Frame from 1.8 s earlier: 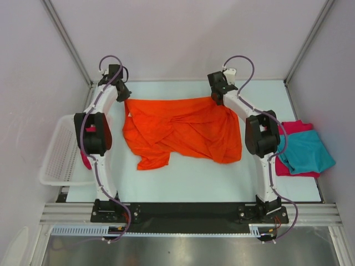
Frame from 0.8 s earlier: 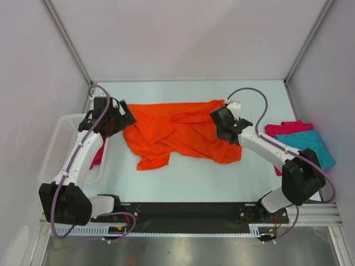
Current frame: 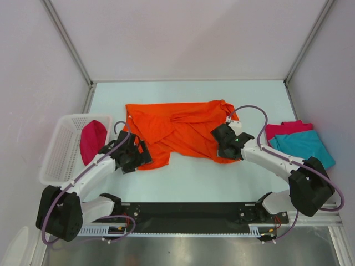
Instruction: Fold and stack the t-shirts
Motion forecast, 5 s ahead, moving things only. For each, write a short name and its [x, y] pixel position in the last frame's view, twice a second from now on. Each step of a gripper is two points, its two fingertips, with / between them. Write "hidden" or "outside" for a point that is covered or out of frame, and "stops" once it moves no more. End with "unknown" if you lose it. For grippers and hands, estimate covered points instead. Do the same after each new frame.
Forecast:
orange t-shirt: [183, 131] [183, 131] [183, 131] [183, 131] [183, 131] [183, 131] [184, 132] [187, 135] stops
robot's left gripper: [135, 169]/[152, 161] [137, 167]/[153, 159] [138, 167]/[154, 159] [140, 165]/[154, 158] [149, 163]/[149, 163] [149, 162]/[149, 162] [143, 146]/[143, 146] [135, 147]/[135, 147] [138, 146]/[138, 146] [130, 149]/[146, 140] [131, 162]/[147, 154]
robot's right gripper: [222, 154]/[230, 155] [219, 158]/[226, 159] [217, 160]/[224, 161] [217, 162]/[222, 162] [217, 161]/[217, 161] [220, 155]/[220, 155] [248, 144]/[248, 144] [255, 143]/[255, 143] [242, 144]/[249, 146] [236, 138]/[244, 139] [235, 149]/[244, 151]

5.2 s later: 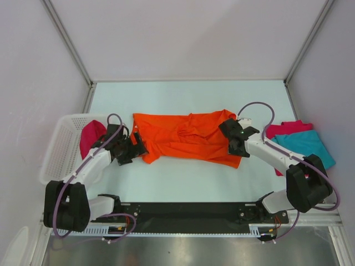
orange t-shirt: [188, 136] [188, 136] [188, 136] [188, 136] [188, 136] [186, 135] [182, 133] [179, 136] [180, 146] [183, 136] [169, 84]
robot's left gripper: [132, 161]/[148, 153] [142, 161]/[157, 154] [146, 159]/[160, 152] [146, 158]/[160, 152] [146, 160]/[159, 154] [149, 159]/[155, 156] [150, 145]/[150, 145] [134, 126]/[134, 126] [108, 130]/[108, 130] [124, 95]/[124, 95] [120, 59]/[120, 59]
robot's right gripper: [236, 153]/[244, 154] [234, 154]/[242, 155] [233, 154]/[239, 155] [232, 161]/[240, 162] [229, 166]/[236, 167] [230, 166]/[230, 166] [231, 148]/[231, 148] [246, 135]/[246, 135] [258, 124]/[258, 124] [246, 102]/[246, 102] [249, 53]/[249, 53]

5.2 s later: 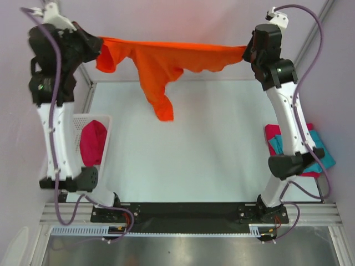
orange t-shirt: [163, 64] [169, 89] [181, 89] [184, 82] [179, 71] [182, 91] [180, 77] [176, 68] [179, 86] [183, 104] [183, 109]
robot's left gripper: [100, 39]/[100, 39] [96, 50]/[96, 50] [108, 39]/[108, 39] [118, 50]/[118, 50] [81, 38]/[81, 38] [91, 41]/[91, 41] [103, 41]/[103, 41] [102, 76]/[102, 76] [107, 93]/[107, 93] [109, 95]/[109, 95] [110, 90]/[110, 90]
robot's right gripper: [253, 49]/[253, 49] [264, 62]/[264, 62] [259, 52]/[259, 52] [258, 57]/[258, 57] [291, 39]/[291, 39] [279, 42]/[279, 42] [260, 43]/[260, 43] [273, 72]/[273, 72] [267, 92]/[267, 92] [262, 101]/[262, 101] [258, 94]/[258, 94]

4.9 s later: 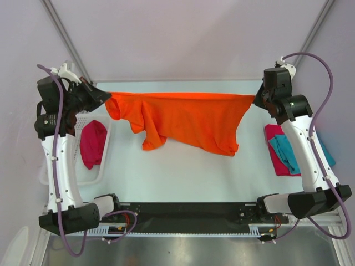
orange t-shirt: [185, 117] [178, 93] [171, 89] [185, 122] [189, 131] [193, 140] stops
robot's left gripper: [109, 94]/[109, 94] [108, 53]/[108, 53] [111, 72]/[111, 72] [123, 125]/[123, 125] [118, 151]/[132, 142] [116, 144]/[129, 133] [128, 121]/[139, 111] [156, 127]/[168, 120] [146, 129]/[161, 121] [147, 130]/[159, 124] [153, 128]/[154, 128]
robot's right gripper: [261, 99]/[261, 99] [247, 54]/[247, 54] [261, 72]/[261, 72] [256, 136]/[256, 136] [256, 154]/[257, 154] [252, 153]/[258, 155] [240, 149]/[245, 150] [240, 147]/[245, 149] [241, 147]/[246, 148] [242, 147]/[247, 148] [244, 146]/[248, 147]

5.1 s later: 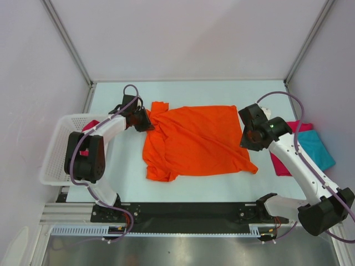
robot's left gripper: [153, 128]/[154, 128] [146, 132]/[158, 126] [149, 134]/[157, 130] [151, 134]/[151, 134] [129, 139]/[130, 138] [120, 152]/[134, 140] [137, 169]/[152, 160] [139, 181]/[155, 172] [150, 178]/[150, 178] [146, 174]/[146, 174] [133, 184]/[148, 172]

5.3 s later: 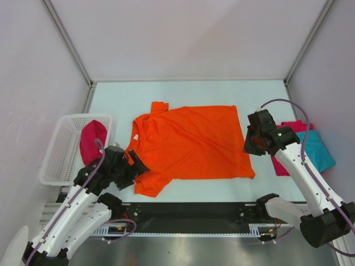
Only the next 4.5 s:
orange t-shirt: [187, 146] [187, 146] [187, 146] [187, 146] [187, 146] [187, 146] [187, 146] [185, 145] [182, 144] [178, 141]
robot's left gripper: [133, 182]/[149, 170] [147, 146]/[165, 138] [146, 115]/[164, 112] [147, 112]/[163, 110] [144, 101]/[159, 97] [145, 106]/[159, 102] [152, 106]/[161, 103] [155, 105]/[158, 104] [143, 105]/[143, 105] [138, 91]/[138, 91]
robot's right gripper: [245, 150]/[248, 151] [239, 142]/[243, 143] [229, 123]/[232, 124] [220, 139]/[223, 139] [224, 145]/[228, 146] [227, 149]/[231, 149] [229, 150]/[233, 150] [230, 150]/[234, 151] [230, 150]/[233, 151] [227, 152]/[230, 152]

